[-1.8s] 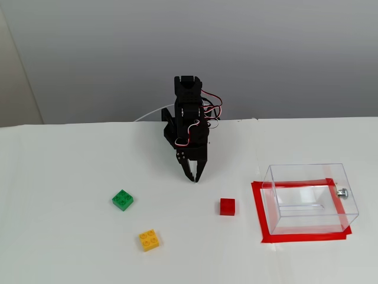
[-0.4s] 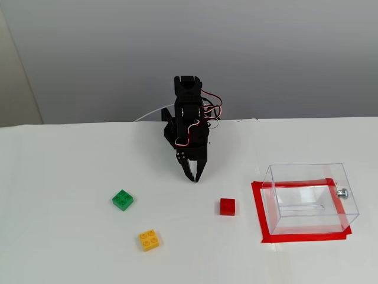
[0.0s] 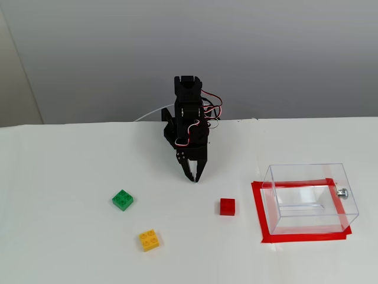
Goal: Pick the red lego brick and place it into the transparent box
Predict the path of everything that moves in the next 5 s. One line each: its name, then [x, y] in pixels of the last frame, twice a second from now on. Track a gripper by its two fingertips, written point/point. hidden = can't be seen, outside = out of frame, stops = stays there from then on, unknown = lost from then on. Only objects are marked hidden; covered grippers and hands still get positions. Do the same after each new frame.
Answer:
gripper: [187, 188]/[187, 188] [187, 188]/[187, 188] [191, 186]/[191, 186] [203, 187]/[203, 187] [215, 189]/[216, 189] [221, 201]/[222, 201] [227, 205]/[227, 205] [227, 207]/[249, 206] [230, 211]/[256, 209] [229, 213]/[255, 211] [230, 214]/[255, 210]

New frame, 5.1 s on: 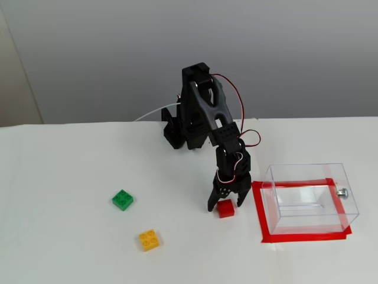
red lego brick: [226, 208] [231, 208] [228, 202] [220, 201] [239, 193] [265, 183] [290, 173] [305, 171] [311, 180] [311, 185] [310, 210]
gripper: [230, 214]/[255, 209] [230, 215]/[249, 210] [226, 209]/[237, 207] [218, 211]/[229, 209] [229, 201]/[241, 198] [271, 190]/[281, 183] [289, 181]/[297, 173] [303, 175]/[308, 166] [307, 187]/[311, 178] [307, 185]/[311, 176] [307, 185]/[314, 170]

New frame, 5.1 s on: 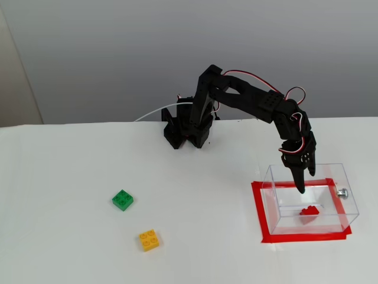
gripper: [307, 185]/[314, 170] [307, 183]/[307, 183] [283, 177]/[283, 177] [242, 157]/[242, 157] [212, 156]/[212, 156] [201, 166]/[201, 166] [200, 183]/[200, 183] [190, 194]/[190, 194] [190, 198]/[190, 198] [189, 188]/[189, 188] [189, 188]/[189, 188]

